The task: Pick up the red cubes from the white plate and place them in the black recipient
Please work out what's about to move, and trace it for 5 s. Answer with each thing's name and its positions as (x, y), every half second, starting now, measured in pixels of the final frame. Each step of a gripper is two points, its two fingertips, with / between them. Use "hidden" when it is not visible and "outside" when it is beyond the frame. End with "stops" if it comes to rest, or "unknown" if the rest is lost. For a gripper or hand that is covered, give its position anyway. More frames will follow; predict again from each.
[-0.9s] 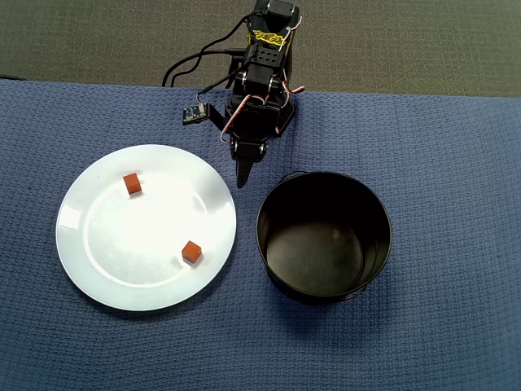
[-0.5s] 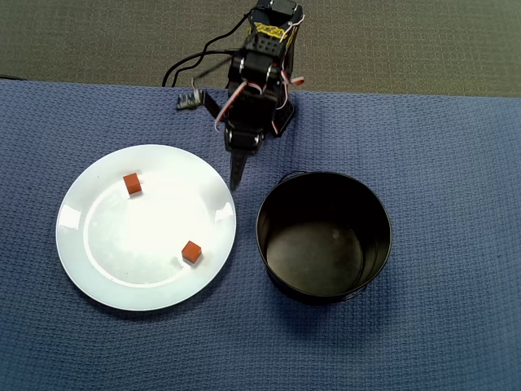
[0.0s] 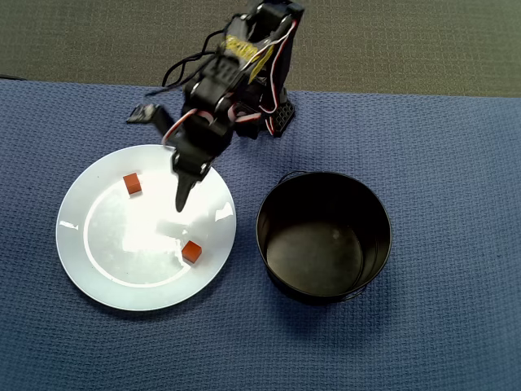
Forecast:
red cube: (191, 252) (191, 252) (191, 252) (192, 252) (206, 245) (274, 219) (311, 246) (313, 253) stops
gripper: (191, 192)/(184, 205) (192, 215)/(179, 228) (196, 236)/(184, 251) (194, 244)/(187, 253) (196, 240)/(194, 243) (246, 204)/(245, 206) (308, 208)/(313, 226) (173, 196)/(182, 214) (143, 181)/(156, 196) (125, 178)/(130, 195) (124, 178)/(127, 188)

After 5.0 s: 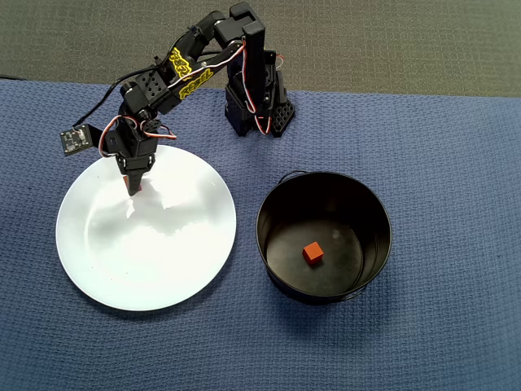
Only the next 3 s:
red cube: (313, 253) (313, 253) (313, 253) (313, 253) (302, 264) (298, 269) (298, 269)
red cube: (132, 183) (131, 182) (133, 182) (243, 204) (347, 233) (326, 232) (326, 232)
gripper: (124, 178)/(127, 188) (129, 179)/(130, 184) (133, 181)/(133, 183) (217, 203)/(217, 205) (284, 205)/(293, 222) (256, 182)/(255, 186) (263, 182)/(263, 185)

